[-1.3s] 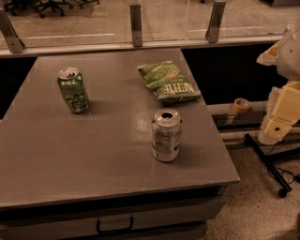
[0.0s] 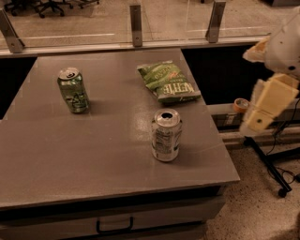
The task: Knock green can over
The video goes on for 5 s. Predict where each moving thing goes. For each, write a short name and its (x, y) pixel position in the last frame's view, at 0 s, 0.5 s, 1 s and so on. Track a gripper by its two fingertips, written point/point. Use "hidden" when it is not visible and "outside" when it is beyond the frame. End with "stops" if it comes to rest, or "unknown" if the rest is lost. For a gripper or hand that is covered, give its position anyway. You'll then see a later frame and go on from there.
green soda can: (74, 91) (74, 91) (74, 91) (74, 91) (74, 91) (74, 91) (74, 91) (74, 91) (73, 91) (72, 88) (71, 79)
robot gripper: (245, 132)/(245, 56) (184, 111)/(198, 46) (152, 97)/(174, 34) (140, 96)/(164, 37) (111, 94)/(134, 42) (91, 102)/(110, 53) (81, 105)/(98, 59) (73, 106)/(87, 65) (68, 104)/(77, 75) (66, 99)/(71, 79) (69, 92)/(70, 72)

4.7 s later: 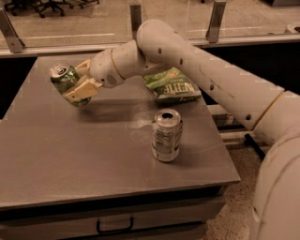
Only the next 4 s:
green soda can: (70, 85) (75, 79) (85, 81) (92, 87) (99, 93) (99, 101) (94, 103) (95, 105) (94, 102)
robot gripper: (65, 97)/(69, 77) (75, 93)/(74, 72) (90, 95)/(86, 75) (98, 100)/(93, 80) (105, 105)/(100, 86) (105, 112)/(99, 93) (109, 122)/(96, 85) (113, 122)/(100, 80) (118, 114)/(111, 74)

